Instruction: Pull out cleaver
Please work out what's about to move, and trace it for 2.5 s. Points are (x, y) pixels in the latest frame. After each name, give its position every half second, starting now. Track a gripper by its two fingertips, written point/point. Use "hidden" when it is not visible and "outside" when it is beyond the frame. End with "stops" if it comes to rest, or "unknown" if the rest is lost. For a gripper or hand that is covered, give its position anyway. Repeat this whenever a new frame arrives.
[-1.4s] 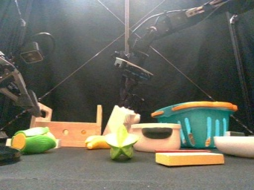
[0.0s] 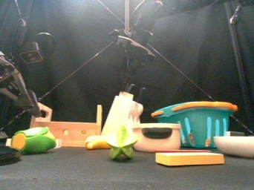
white cleaver with black handle: (123, 106) (124, 105) (126, 105) (130, 101) (134, 92) (136, 85)
pale knife block: (121, 119) (121, 118) (121, 120) (121, 124) (122, 126) (121, 126)
right gripper: (124, 83)/(127, 85) (126, 82)/(130, 84) (129, 82)/(133, 83) (134, 78)/(137, 80) (139, 69)/(142, 71) (142, 62)/(145, 64)

